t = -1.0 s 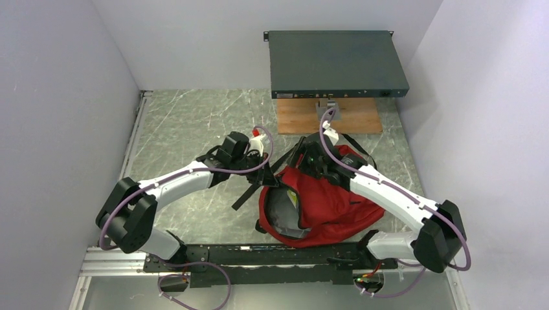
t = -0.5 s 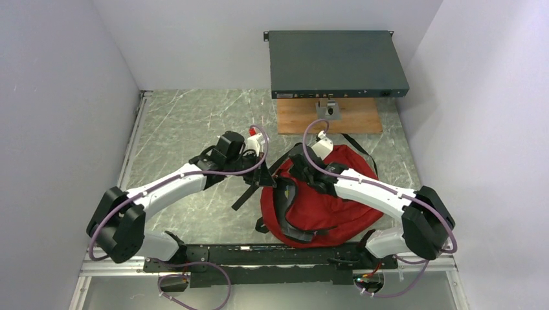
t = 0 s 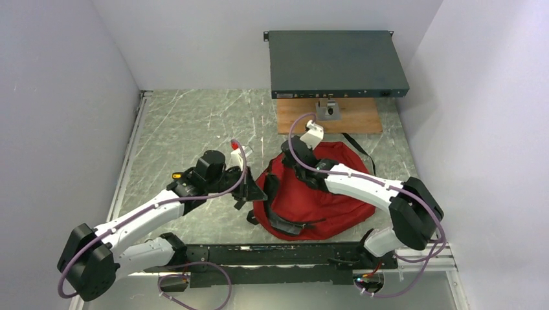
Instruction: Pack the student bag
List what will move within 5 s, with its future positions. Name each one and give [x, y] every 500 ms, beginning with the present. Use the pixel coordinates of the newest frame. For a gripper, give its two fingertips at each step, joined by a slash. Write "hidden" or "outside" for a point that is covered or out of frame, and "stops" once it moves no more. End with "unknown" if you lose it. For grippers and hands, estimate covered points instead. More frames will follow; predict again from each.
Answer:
robot's left gripper: [266, 196]/[266, 196] [256, 190]/[257, 190] [227, 182]/[240, 183] [228, 188]/[243, 188] [232, 192]/[246, 192] [244, 194]/[258, 193] [258, 189]/[263, 189] [265, 190]/[265, 190] stops
robot's right gripper: [285, 152]/[288, 153] [271, 163]/[288, 162] [248, 192]/[257, 189] [253, 187]/[273, 182] [258, 184]/[276, 182] [265, 183]/[272, 182] [266, 190]/[272, 189] [265, 188]/[276, 188] [261, 188]/[271, 186] [265, 186]/[271, 185] [268, 186]/[270, 186]

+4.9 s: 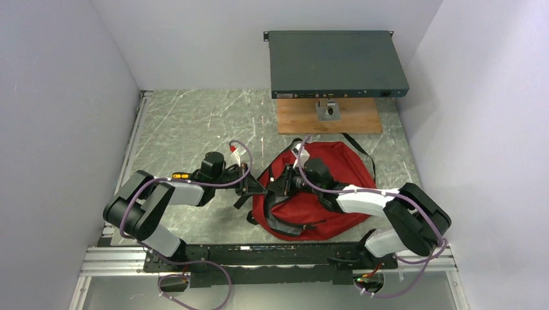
robot's left gripper: [267, 192]/[267, 192] [266, 191]/[266, 191] [262, 172]/[273, 170] [271, 173]/[275, 172] [276, 168]/[276, 168] [267, 164]/[273, 164] [251, 191]/[264, 191] [263, 198]/[263, 198] [247, 182]/[247, 182] stops
robot's right gripper: [268, 186]/[270, 186] [268, 186]/[268, 186] [269, 187]/[269, 187] [270, 186]/[270, 186] [258, 205]/[258, 205] [272, 218]/[272, 218] [264, 216]/[264, 216] [265, 216]/[265, 216] [272, 218]/[272, 218] [296, 230]/[296, 230] [301, 224]/[304, 223]

